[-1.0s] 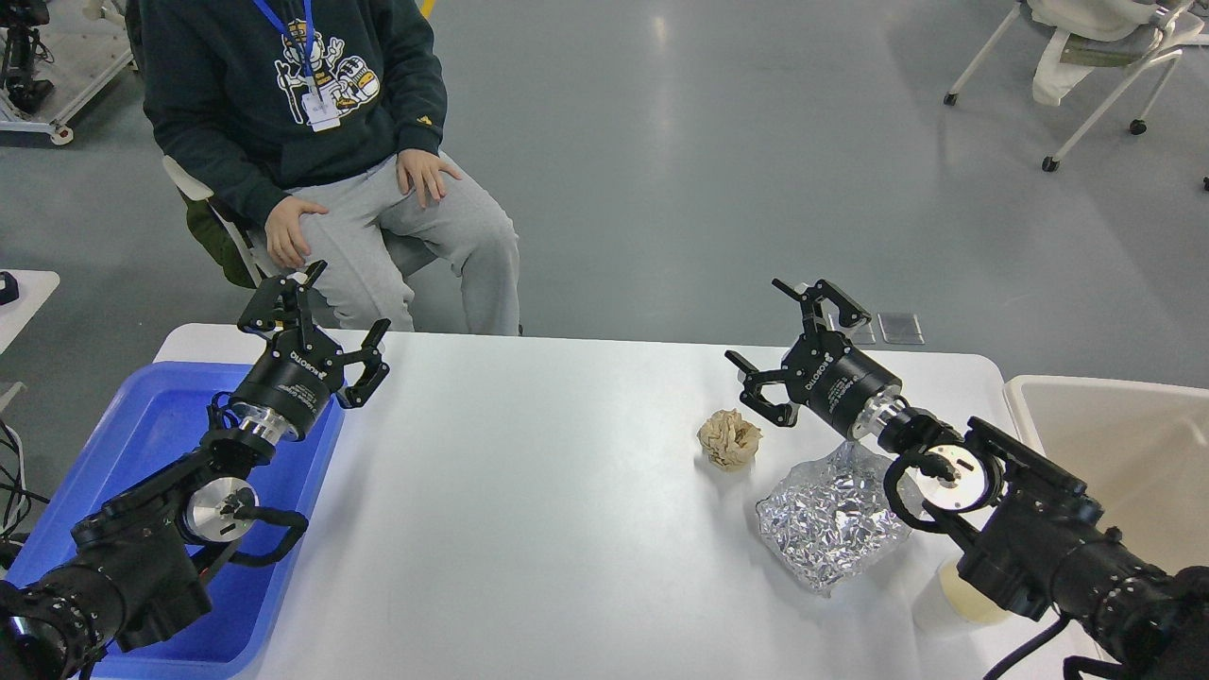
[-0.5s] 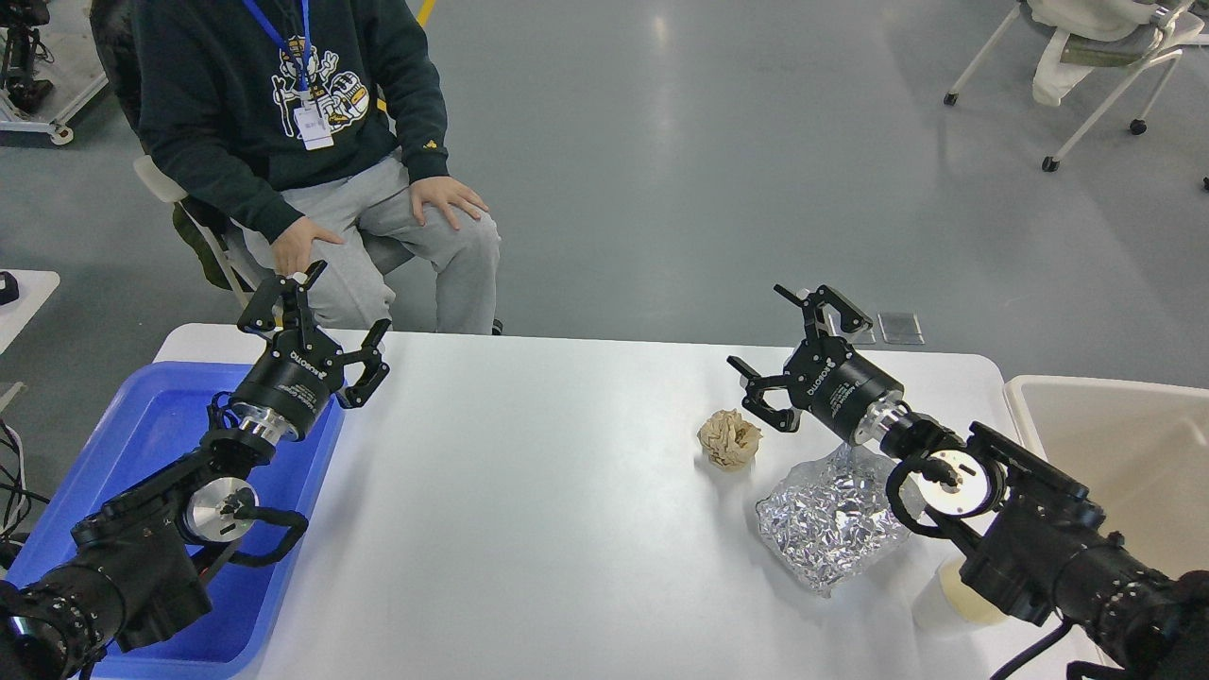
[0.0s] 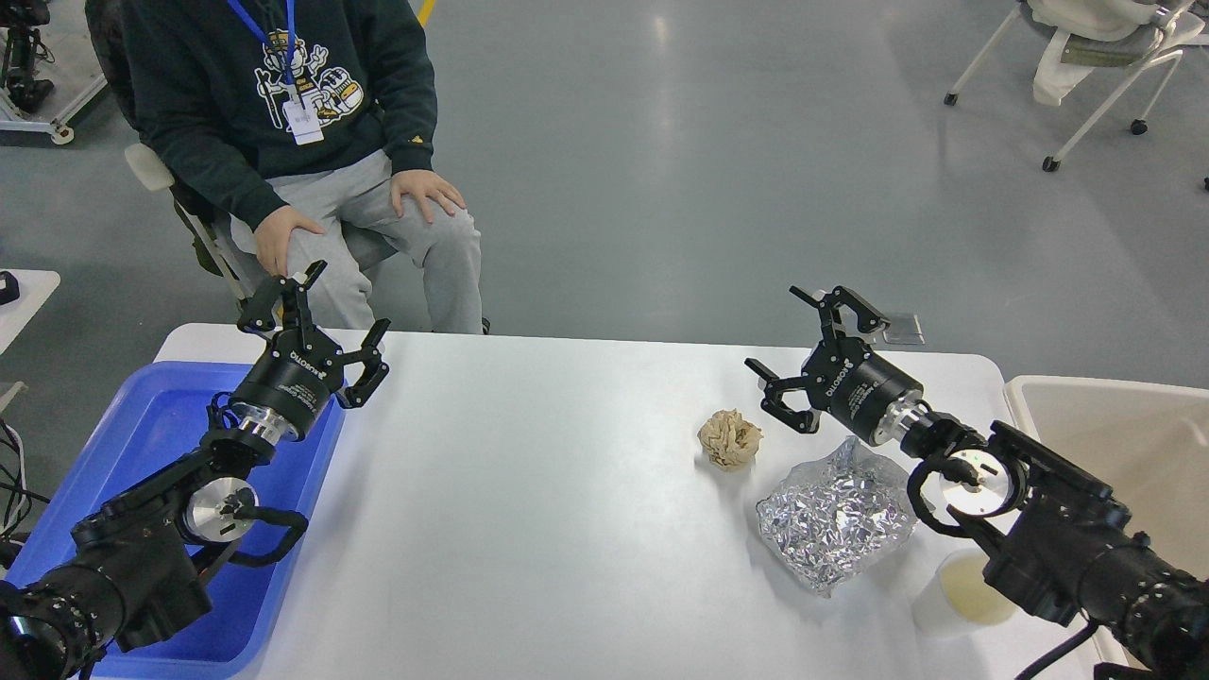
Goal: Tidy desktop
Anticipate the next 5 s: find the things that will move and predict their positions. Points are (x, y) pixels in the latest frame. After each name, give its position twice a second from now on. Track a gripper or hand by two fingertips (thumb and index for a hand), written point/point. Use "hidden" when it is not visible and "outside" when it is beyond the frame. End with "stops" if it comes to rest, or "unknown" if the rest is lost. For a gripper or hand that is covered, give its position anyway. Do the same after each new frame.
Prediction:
white paper cup: (965, 593) (965, 593) (965, 593) (965, 593) (965, 593) (965, 593) (965, 593) (964, 592) (965, 580) (1006, 526) (1048, 472)
hand on the left: (325, 230)/(283, 276) (278, 219)/(242, 261) (214, 191)/(170, 213) (157, 184)/(110, 195) (138, 179)/(91, 188) (133, 177)/(88, 188) (141, 176)/(121, 195) stops
hand on the right: (399, 213)/(429, 223) (357, 208)/(378, 219) (297, 211)/(309, 229) (229, 213)/(235, 237) (203, 212)/(220, 221) (204, 218)/(226, 222) (207, 210)/(217, 232) stops
robot's right gripper: (799, 287)/(756, 351) (856, 275)/(821, 346) (913, 308)/(906, 384) (1000, 402)/(1039, 460) (994, 485)/(1056, 522) (986, 519)/(1051, 550) (966, 540)/(1029, 571) (958, 554)/(1003, 577) (969, 569)/(969, 569) (986, 557)/(986, 557) (1063, 468)/(1063, 468)

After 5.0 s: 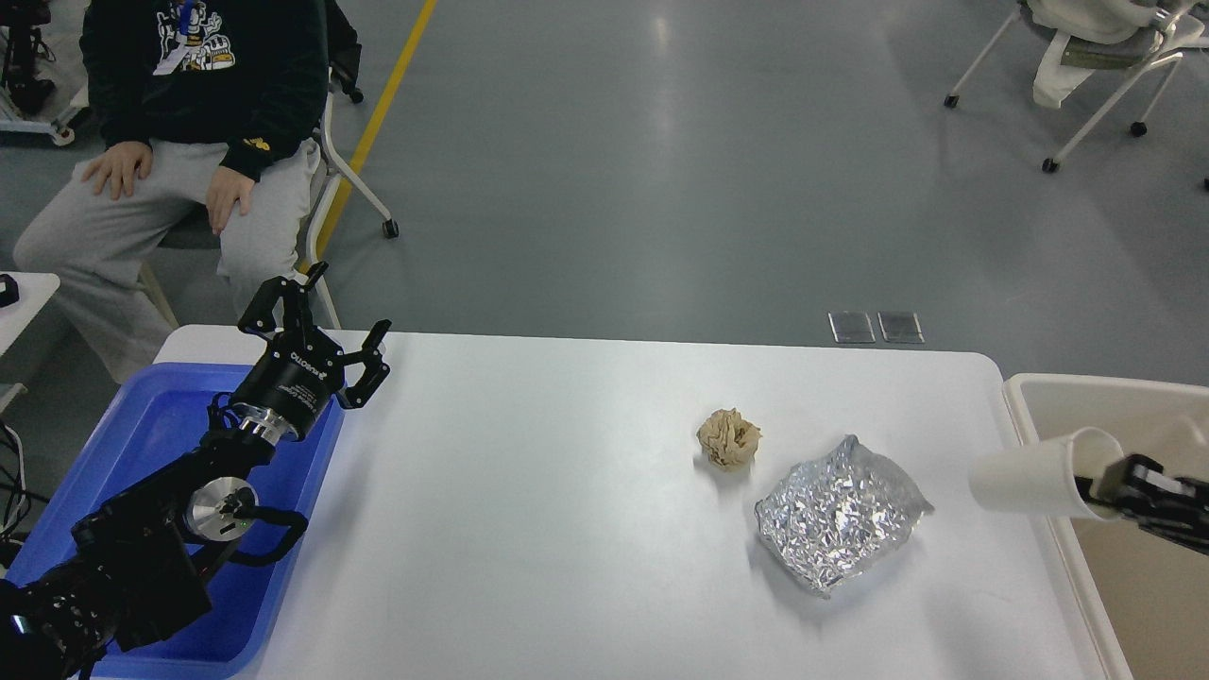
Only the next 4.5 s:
white paper cup: (1047, 474) (1136, 380) (1201, 304) (1200, 365) (1194, 453) (1185, 508) hidden hidden hidden hidden
robot's right gripper: (1061, 470)/(1061, 470) (1163, 380)/(1163, 380) outside outside outside outside/(1207, 582) (1183, 470)/(1149, 537) (1024, 289)/(979, 353) (827, 203)/(778, 275) (742, 251)/(688, 318)

